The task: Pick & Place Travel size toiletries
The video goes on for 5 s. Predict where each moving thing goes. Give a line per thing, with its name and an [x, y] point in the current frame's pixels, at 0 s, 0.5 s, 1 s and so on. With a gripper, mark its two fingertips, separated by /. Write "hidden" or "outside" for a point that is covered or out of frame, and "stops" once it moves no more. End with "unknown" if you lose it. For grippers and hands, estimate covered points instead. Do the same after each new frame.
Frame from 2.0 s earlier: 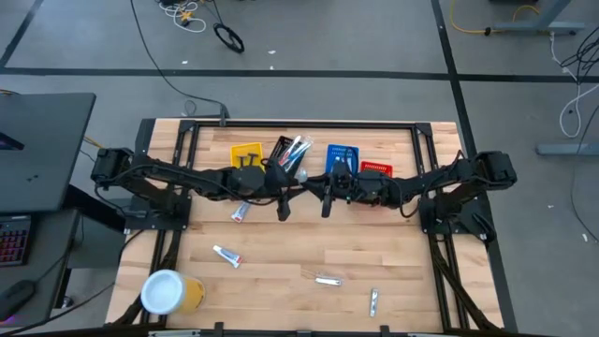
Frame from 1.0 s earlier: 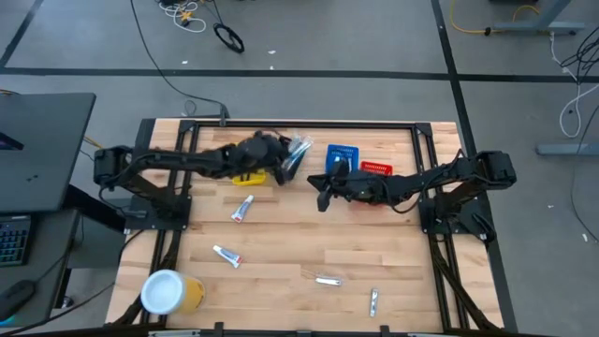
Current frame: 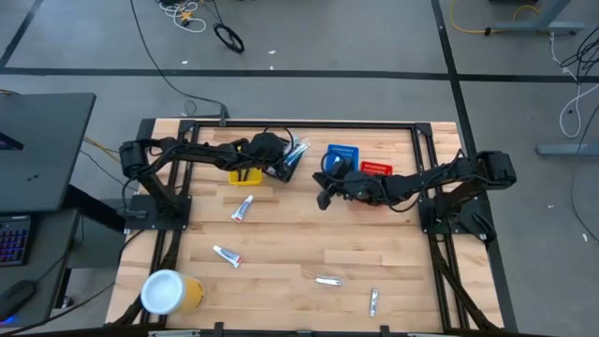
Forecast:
small toothpaste tube: [241, 209] [241, 209] [241, 209] [241, 209] hidden hidden [267, 208] [281, 203] [288, 197] [283, 199] [283, 195]
robot's left gripper: [284, 154]/[287, 157] [284, 151]/[290, 158] [268, 181]/[272, 190] [246, 200]/[251, 208] [240, 203]/[245, 211] [243, 205]/[246, 210] [261, 208]/[263, 212] [287, 203]/[287, 208] [298, 193]/[297, 199] [295, 201]/[293, 208] [295, 193]/[294, 200]
robot's right gripper: [313, 176]/[314, 174] [313, 189]/[315, 185] [320, 187]/[324, 183] [319, 189]/[323, 185] [319, 188]/[323, 184] [319, 188]/[323, 184] [313, 195]/[315, 190] [307, 196]/[310, 191] [301, 200]/[302, 194] [298, 206]/[297, 199] [297, 204]/[297, 197]

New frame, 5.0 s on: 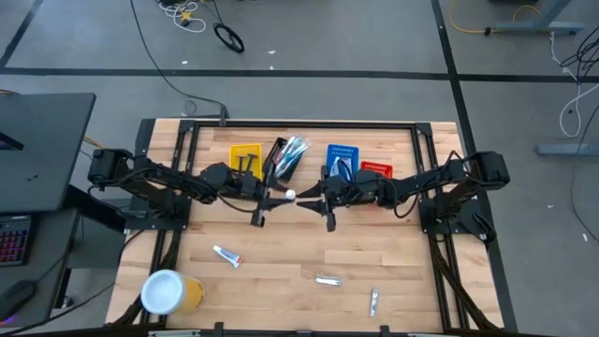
small toothpaste tube: [283, 195] [282, 166] [284, 163] [285, 163] [285, 162] [285, 162] [286, 166] [329, 164] [337, 164] [339, 169] [340, 169]
robot's left gripper: [295, 193]/[294, 200] [291, 158]/[293, 164] [292, 155]/[295, 160] [292, 154]/[295, 160] [293, 156]/[296, 162] [293, 157]/[296, 162] [291, 161]/[295, 169] [285, 166]/[292, 178] stops
robot's right gripper: [297, 204]/[297, 197] [299, 181]/[302, 175] [290, 174]/[294, 168] [291, 166]/[295, 160] [290, 166]/[292, 163] [293, 163]/[293, 163] [299, 164]/[299, 164] [327, 161]/[327, 161] [344, 174]/[344, 174] [342, 173]/[343, 172] [314, 207]/[314, 205]

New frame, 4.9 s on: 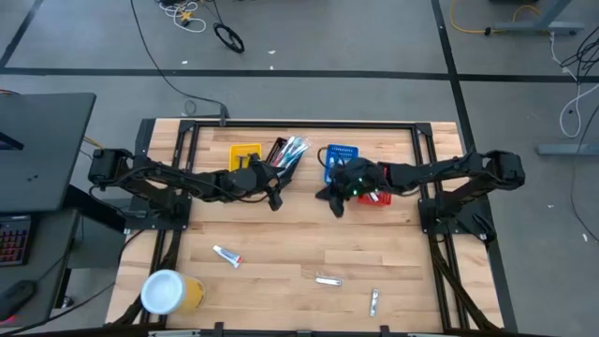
silver nail clipper: [328, 281] [328, 281] [328, 281] [328, 281] [328, 281] [328, 281] [328, 281] [328, 281] [328, 281] [329, 274] [336, 243]
robot's right gripper: [316, 196]/[317, 195] [312, 231]/[312, 228] [314, 239]/[314, 236] [309, 235]/[309, 232] [311, 228]/[312, 225] [314, 237]/[314, 234] [320, 260]/[320, 250] [333, 281]/[333, 271] [335, 288]/[335, 278] [337, 282]/[337, 276] [331, 273]/[332, 269]

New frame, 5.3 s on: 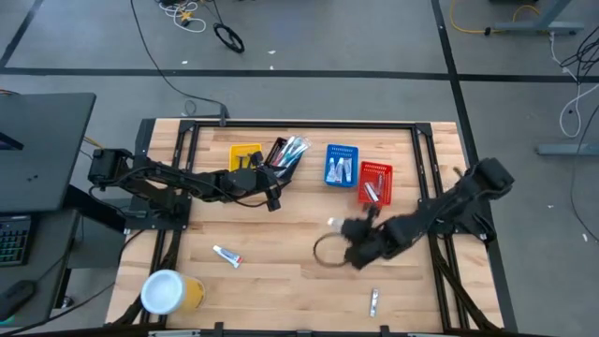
small toothpaste tube: [227, 256] [227, 256] [227, 256] [227, 256] [227, 256] [227, 256] [227, 256] [233, 250] [244, 241] [267, 207] [284, 174]
silver nail clipper: [341, 224] [357, 204] [371, 188] hidden hidden [376, 190] stops
robot's left gripper: [286, 169]/[291, 181] [287, 168]/[292, 180] [287, 168]/[292, 180] [287, 168]/[292, 180] [293, 214]/[289, 227] [240, 230]/[238, 242] [222, 243]/[218, 255] [229, 246]/[225, 258] [242, 241]/[241, 246] [281, 202]/[282, 205] [282, 169]/[284, 173]
robot's right gripper: [344, 234]/[346, 230] [390, 187]/[393, 186] [381, 191]/[387, 186] [366, 195]/[372, 190] [331, 171]/[337, 165] [327, 159]/[333, 152] [324, 159]/[329, 152] [320, 166]/[325, 159] [319, 169]/[324, 162] [309, 182]/[314, 176] [302, 180]/[306, 174]

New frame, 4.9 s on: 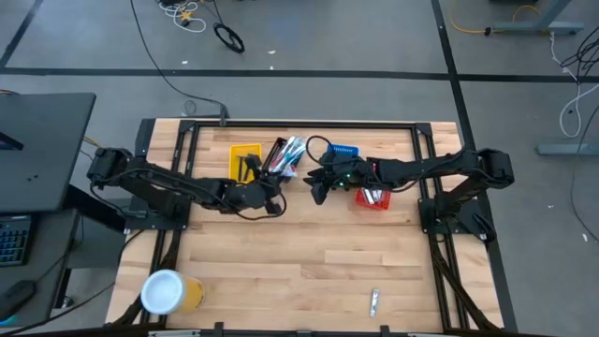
small toothpaste tube: [284, 174] [287, 173] [286, 173] [286, 173] [288, 172] [323, 169] [336, 170] [339, 170] [339, 170] hidden hidden
robot's left gripper: [283, 172]/[284, 175] [286, 168]/[288, 172] [287, 171]/[289, 174] [287, 170]/[288, 174] [286, 168]/[290, 178] [286, 166]/[290, 178] [286, 167]/[291, 179] [287, 168]/[292, 180] [288, 170]/[293, 182] [293, 172]/[297, 184] [293, 172]/[297, 184]
robot's right gripper: [304, 180]/[308, 174] [292, 176]/[296, 171] [292, 172]/[294, 168] [293, 171]/[293, 170] [295, 170]/[295, 170] [327, 157]/[327, 157] [344, 158]/[344, 158] [343, 163]/[343, 163] [338, 162]/[339, 162] [338, 164]/[340, 162] [341, 167]/[344, 164]

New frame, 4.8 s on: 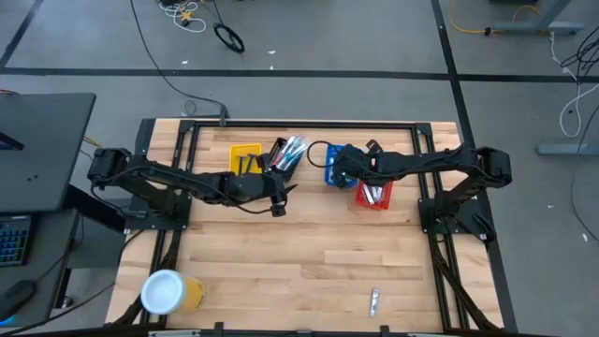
robot's right gripper: [346, 159]/[349, 156] [330, 173]/[333, 170] [358, 244]/[361, 242] [378, 274]/[383, 274] [386, 295]/[391, 296] [376, 301]/[381, 302] [371, 295]/[375, 296] [372, 297]/[378, 299] [372, 306]/[378, 308] [372, 300]/[378, 302] [378, 288]/[384, 289]

